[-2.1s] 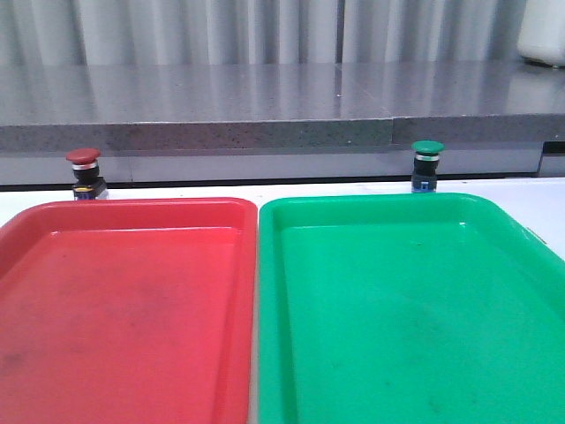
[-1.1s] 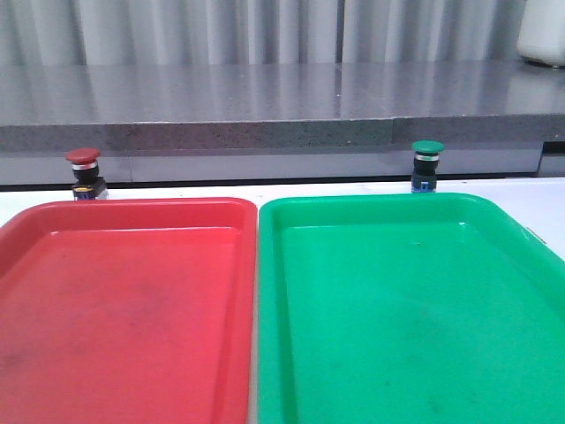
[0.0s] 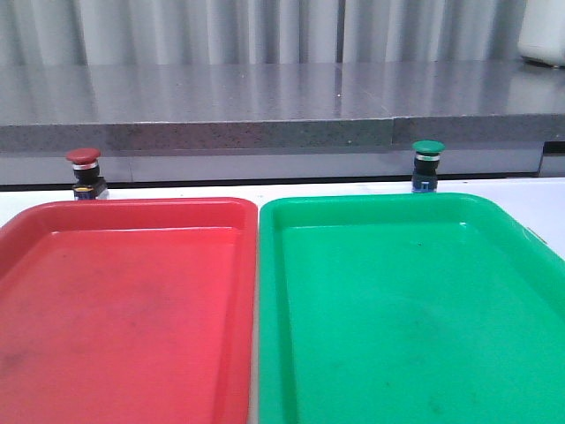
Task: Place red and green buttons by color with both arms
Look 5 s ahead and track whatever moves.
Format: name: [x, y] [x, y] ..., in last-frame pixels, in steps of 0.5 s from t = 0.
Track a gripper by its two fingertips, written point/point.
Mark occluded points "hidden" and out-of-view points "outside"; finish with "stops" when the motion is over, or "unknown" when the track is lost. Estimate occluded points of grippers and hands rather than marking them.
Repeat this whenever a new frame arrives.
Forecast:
red push button: [87, 176] [87, 176] [87, 176] [87, 176] [84, 169] [80, 157] [72, 158] [86, 235] [100, 260] stops
robot's left gripper: outside outside outside outside/[47, 100] [71, 162]/[120, 164] [83, 166]/[107, 167] [45, 93]/[75, 95] [115, 227]/[144, 233] [107, 184]/[157, 194] outside outside

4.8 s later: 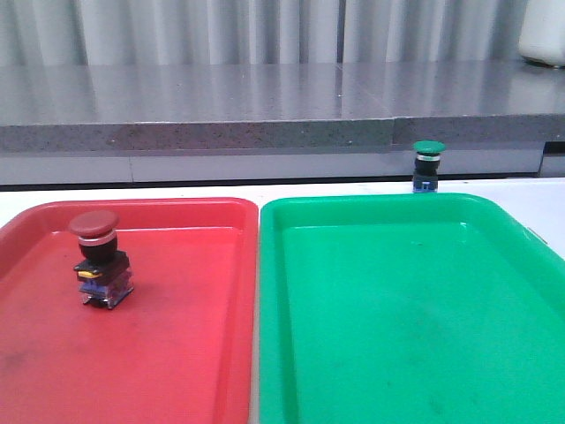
green push button: [426, 168] [426, 168] [426, 168] [426, 168] [426, 168] [426, 168] [429, 136] [436, 107] [437, 218] [423, 252] [418, 265]
robot's right gripper: outside outside outside [452, 88]/[513, 89] [399, 139]/[447, 141] [399, 164]/[437, 165] [406, 136]/[434, 137] [408, 81]/[442, 82] [390, 222]/[428, 217] [377, 255]/[418, 248] [427, 59]/[470, 61]

